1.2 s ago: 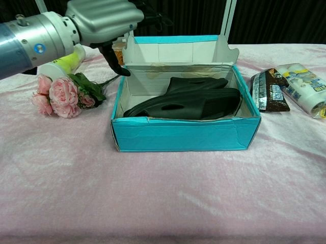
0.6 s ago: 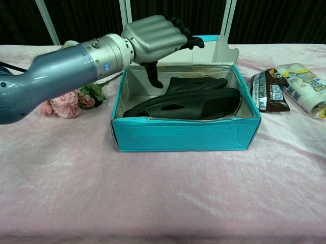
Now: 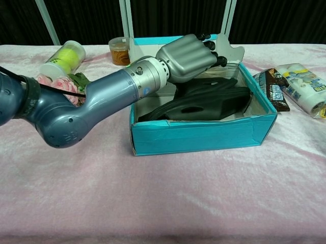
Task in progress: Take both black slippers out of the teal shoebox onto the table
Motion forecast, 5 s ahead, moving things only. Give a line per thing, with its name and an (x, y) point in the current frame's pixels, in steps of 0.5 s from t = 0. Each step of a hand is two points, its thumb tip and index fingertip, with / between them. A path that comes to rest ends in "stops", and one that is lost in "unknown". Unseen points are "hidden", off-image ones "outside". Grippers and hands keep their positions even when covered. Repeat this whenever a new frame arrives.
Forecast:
black slipper: (192, 93) (196, 72) (169, 39) (82, 28) (17, 56) (6, 74) (3, 87) (5, 106) stops
left robot hand: (196, 85)/(224, 65) (197, 61)/(220, 44) (194, 37)/(220, 19) outside outside outside outside outside outside outside outside
right robot hand: outside outside outside outside outside outside outside outside (252, 67)/(252, 7) (218, 90)/(173, 44) (232, 105)/(189, 70)

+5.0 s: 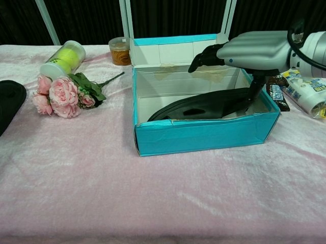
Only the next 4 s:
black slipper: (202, 108) (202, 108) (200, 105) (218, 53) (301, 29) (315, 70) (300, 88) (293, 106) (297, 119)
teal shoebox: (202, 99) (202, 99) (210, 108) (210, 108) (210, 108) (210, 108) (186, 108) (171, 109) (171, 109)
right robot hand: (233, 106)/(190, 71) (224, 112)/(195, 99) (220, 100)/(193, 87) (243, 45)/(215, 23) outside outside (319, 84)/(295, 62) (311, 87)/(274, 63) outside

